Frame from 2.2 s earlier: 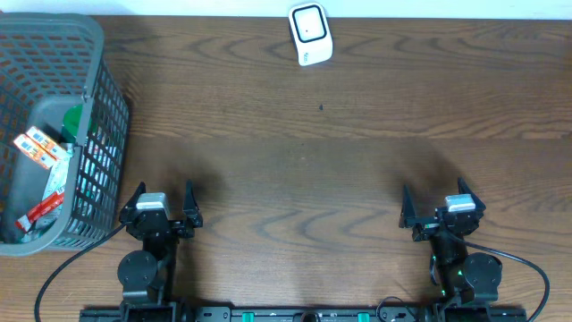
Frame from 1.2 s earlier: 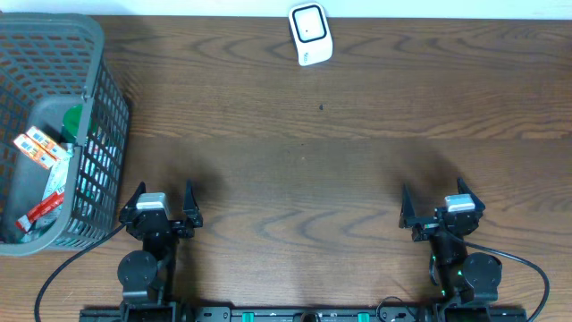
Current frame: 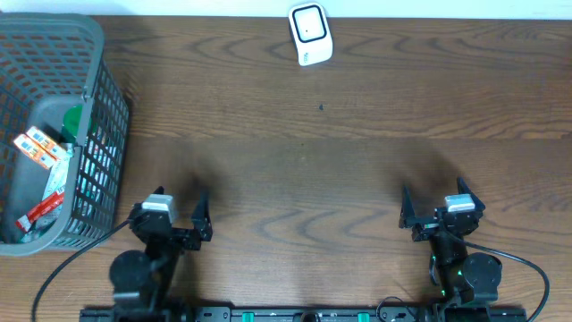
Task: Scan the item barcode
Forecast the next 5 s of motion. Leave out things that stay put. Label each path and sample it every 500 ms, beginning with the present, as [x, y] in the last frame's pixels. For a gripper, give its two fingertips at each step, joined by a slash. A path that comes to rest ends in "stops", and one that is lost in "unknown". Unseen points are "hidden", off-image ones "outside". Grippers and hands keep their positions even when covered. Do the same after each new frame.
robot's left gripper: [164, 188]/[205, 192] [102, 157]/[164, 161] [84, 39]/[151, 34] outside/[46, 52] outside/[9, 93] [25, 115]/[63, 86] [44, 123]/[82, 97] [46, 120]/[84, 95] [45, 119]/[81, 91] outside/[38, 68] [46, 126]/[79, 90]

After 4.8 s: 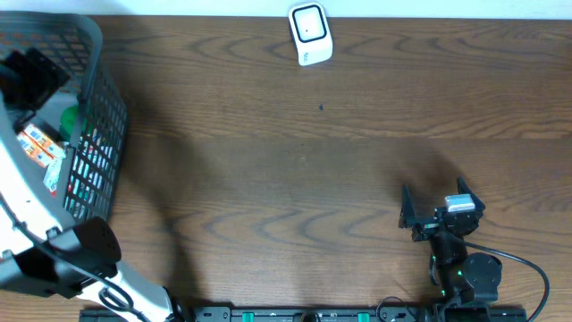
white jar with green lid: [77, 123] [81, 122] hidden hidden hidden hidden [138, 128] [235, 165] [285, 196] [311, 210] [318, 188]
robot's left gripper: [30, 126]/[67, 87] [56, 126]/[87, 92] [69, 130]/[98, 99] [77, 134]/[104, 108] [71, 127]/[93, 107] outside/[25, 61] [117, 137]/[151, 124] [233, 150]/[263, 161] [294, 186]/[308, 209] [313, 193]/[316, 220] [312, 173]/[328, 192]

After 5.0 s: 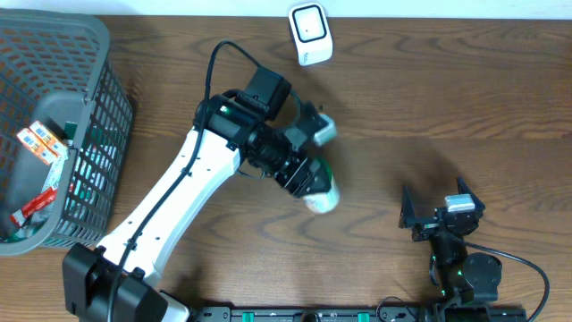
white jar with green lid: [318, 186] [287, 170] [293, 176] [293, 181] [293, 182] [293, 182] [292, 181] [294, 180] [299, 179] [302, 175] [302, 176]
robot's left gripper: [308, 170]/[327, 188] [262, 165]/[292, 152] [278, 182]/[297, 160] [278, 189]/[298, 164] [272, 184]/[302, 157] [264, 148]/[305, 169] [274, 161]/[301, 193] [282, 166]/[307, 196] [283, 177]/[301, 197] [285, 167]/[309, 191] [289, 166]/[308, 189]

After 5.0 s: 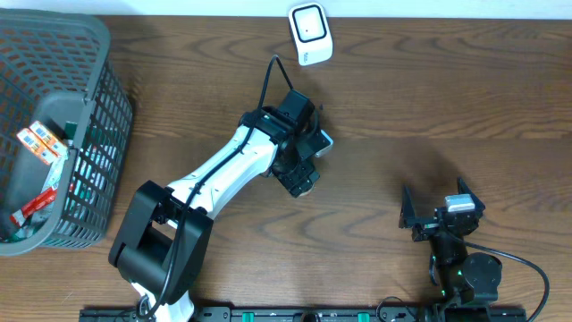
white jar with green lid: [302, 176] [305, 174] [308, 173] [307, 175] hidden [314, 180] stops
robot's left gripper: [289, 165]/[308, 189] [294, 164]/[315, 184] [293, 173]/[320, 177] [287, 172]/[326, 180] [303, 163]/[324, 198] [308, 167]/[320, 195] [304, 170]/[324, 187] [293, 178]/[333, 173] [291, 177]/[334, 176] [283, 177]/[326, 179] [192, 147]/[236, 132]

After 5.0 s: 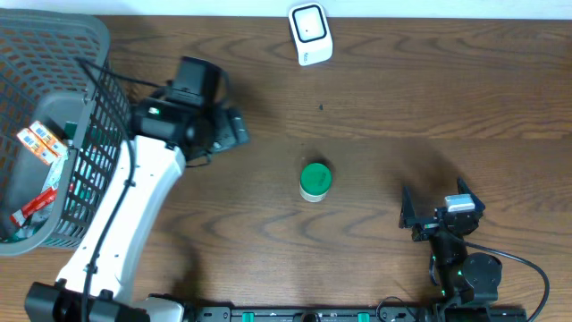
white jar with green lid: [315, 182] [315, 182] [315, 182] [315, 182] [315, 182] [315, 182] [315, 182] [316, 182] [323, 183] [328, 201] [329, 209]
robot's left gripper: [192, 147]/[236, 132] [166, 149]/[209, 129] stops
robot's right gripper: [405, 186]/[454, 179] [405, 186]/[454, 179] [405, 186]/[454, 179] [395, 189]/[442, 177] [415, 183]/[467, 174] [367, 169]/[392, 170] [319, 191]/[360, 184] [303, 188]/[335, 171] [313, 191]/[334, 179] [321, 201]/[345, 198] [310, 194]/[332, 193]

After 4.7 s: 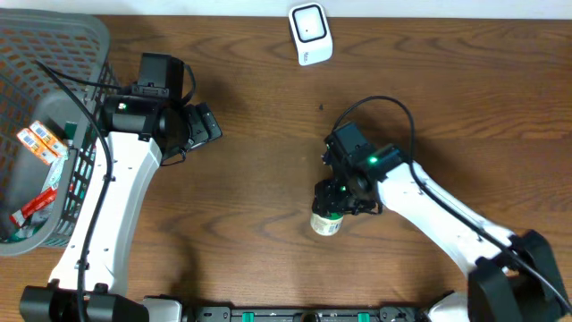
white jar with green lid: [328, 213] [330, 206] [331, 199] [325, 199] stops
robot's left gripper: [166, 150]/[209, 130] [166, 150]/[209, 130] [166, 150]/[209, 130] [166, 150]/[209, 130] [166, 150]/[209, 130] [166, 150]/[209, 130] [166, 150]/[209, 130] [195, 131]/[215, 118] [91, 58]/[117, 34] outside/[8, 75] [18, 147]/[46, 119]
robot's right gripper: [317, 209]/[340, 208] [308, 192]/[330, 191] [304, 191]/[342, 188] [322, 158]/[362, 157] [417, 123]/[460, 135] [450, 125]/[492, 143] stops

